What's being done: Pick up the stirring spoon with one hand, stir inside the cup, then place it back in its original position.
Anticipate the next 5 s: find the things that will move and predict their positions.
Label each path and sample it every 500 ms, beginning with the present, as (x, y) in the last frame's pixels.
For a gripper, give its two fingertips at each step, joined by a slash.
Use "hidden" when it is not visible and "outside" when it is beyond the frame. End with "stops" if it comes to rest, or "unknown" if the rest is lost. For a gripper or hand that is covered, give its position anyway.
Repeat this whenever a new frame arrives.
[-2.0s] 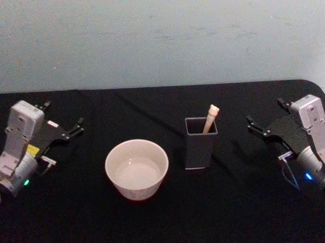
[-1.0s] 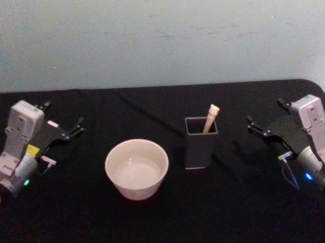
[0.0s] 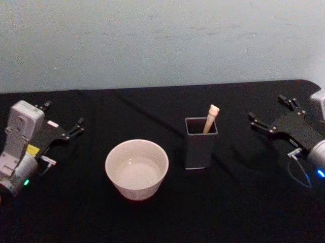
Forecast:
robot's right gripper: (253, 115)/(281, 98) (244, 129)/(269, 110) (221, 129)/(244, 111) (209, 123)/(232, 107) (203, 121)/(226, 106) (203, 121)/(226, 106) (204, 120)/(225, 106) (209, 116)/(219, 109) (212, 114)/(218, 111) stops

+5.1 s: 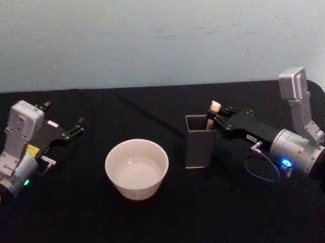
metal spoon with cream handle: (207, 131) (211, 113) (211, 86) (192, 83) (166, 109) (152, 140) (142, 154) (130, 160) (136, 151) (146, 138) (154, 148)
robot's right gripper: (212, 112)/(217, 108) (218, 94)/(224, 91) (223, 62)/(229, 59) (205, 55)/(211, 53) (171, 85)/(176, 81) (150, 122)/(155, 117) (143, 139)/(147, 133) (127, 144)/(131, 138) (121, 126)/(126, 121) (142, 118)/(147, 113) (159, 127)/(163, 122)

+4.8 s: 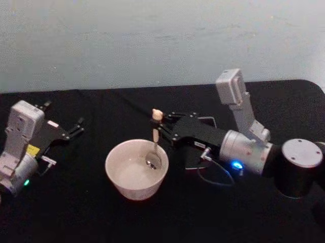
metal spoon with cream handle: (155, 141) (152, 158) (133, 165) (132, 153) (145, 142) (147, 152) (138, 164) (132, 153) (138, 145) (152, 146) (149, 151)
robot's right gripper: (155, 121)/(159, 116) (152, 140)/(156, 135) (129, 151)/(134, 144) (126, 132)/(130, 127) (144, 120)/(149, 116) (151, 132)/(156, 127) (137, 146)/(141, 141) (123, 138)/(128, 133) (138, 123)/(143, 119) (158, 126)/(163, 122) (155, 146)/(160, 141)

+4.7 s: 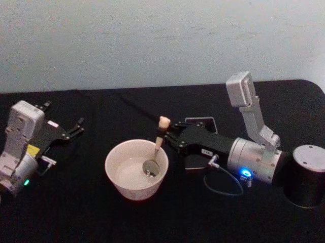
metal spoon with cream handle: (157, 148) (143, 153) (133, 153) (143, 144) (154, 144) (154, 135) (165, 107) (188, 88) (211, 88) (213, 99) (209, 113)
robot's right gripper: (160, 130)/(165, 126) (149, 150)/(153, 145) (132, 136)/(137, 131) (146, 118)/(151, 114) (157, 127)/(162, 122) (156, 116)/(161, 113) (171, 84)/(176, 82) (197, 64)/(202, 62) (224, 62)/(229, 61) (220, 74)/(225, 73) (210, 91)/(215, 89)

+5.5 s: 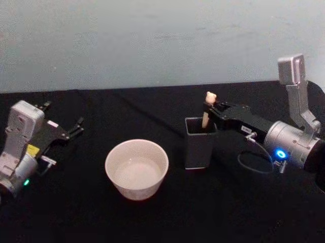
metal spoon with cream handle: (204, 128) (204, 130) (204, 131) (205, 132) (204, 134) stops
robot's right gripper: (207, 105)/(213, 103) (209, 110)/(214, 108) (211, 112)/(216, 110) (211, 113)/(216, 111) (210, 113)/(216, 110) (204, 114)/(221, 108) (210, 93)/(236, 85) (240, 85)/(272, 78) (241, 126)/(272, 119) stops

